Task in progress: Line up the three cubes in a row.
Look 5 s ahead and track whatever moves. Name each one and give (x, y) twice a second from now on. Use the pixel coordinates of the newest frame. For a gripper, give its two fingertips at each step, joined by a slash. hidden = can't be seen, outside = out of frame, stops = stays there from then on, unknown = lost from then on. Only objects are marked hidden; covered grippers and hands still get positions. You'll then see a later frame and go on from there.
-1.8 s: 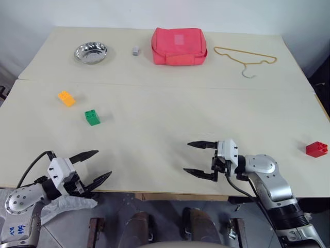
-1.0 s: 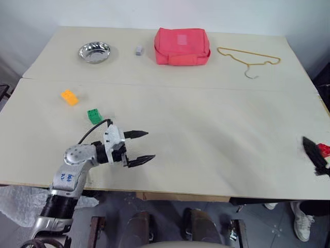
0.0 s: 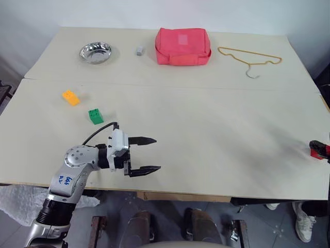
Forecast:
red toy block: (321, 151) (319, 150) (209, 122) (202, 126) (195, 129) (193, 130) (196, 130) stops
green toy block: (96, 116) (95, 117) (87, 120) (88, 119) (89, 119) (88, 119) (92, 117) (100, 117) (128, 122) (156, 128) (168, 130)
yellow toy block: (71, 98) (70, 98) (60, 101) (61, 101) (63, 100) (62, 100) (66, 98) stops
left gripper: (157, 141)/(161, 167) (149, 139)/(155, 164) (126, 137)/(136, 159) (107, 134)/(123, 153) (88, 132)/(109, 148) (61, 137)/(87, 141) (76, 124)/(100, 124) (93, 117)/(112, 116) (123, 120)/(135, 124) (154, 123)/(159, 133) (167, 124)/(169, 138)
right gripper: (329, 138)/(310, 143) (321, 143)/(309, 145) (197, 118)/(196, 128) (192, 110)/(192, 127) (186, 102)/(187, 126) (202, 108)/(200, 132) (208, 116)/(206, 139) (213, 119)/(210, 142) (224, 121)/(218, 144) (236, 123)/(227, 145) (240, 125)/(229, 146)

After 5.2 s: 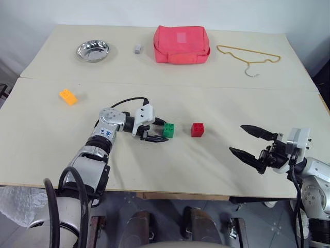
yellow toy block: (68, 97) (62, 99) (70, 96) (70, 97) (66, 97) (68, 97) (72, 91) (132, 123) (139, 129) (142, 131) (143, 131)
left gripper: (167, 123)/(169, 139) (114, 113)/(128, 134) (18, 164)/(47, 159) (20, 117)/(49, 111) (56, 95)/(79, 88) (60, 98)/(81, 90) (65, 95)/(77, 90) (131, 117)/(134, 128) (138, 122)/(140, 133) (133, 124)/(136, 138) (112, 124)/(118, 144)
right gripper: (240, 126)/(229, 147) (212, 115)/(205, 139) (193, 122)/(190, 148) (192, 120)/(189, 145) (190, 122)/(187, 147) (191, 125)/(187, 148) (193, 123)/(189, 147) (227, 125)/(221, 148) (230, 130)/(222, 153) (228, 129)/(222, 152) (221, 124)/(218, 149)

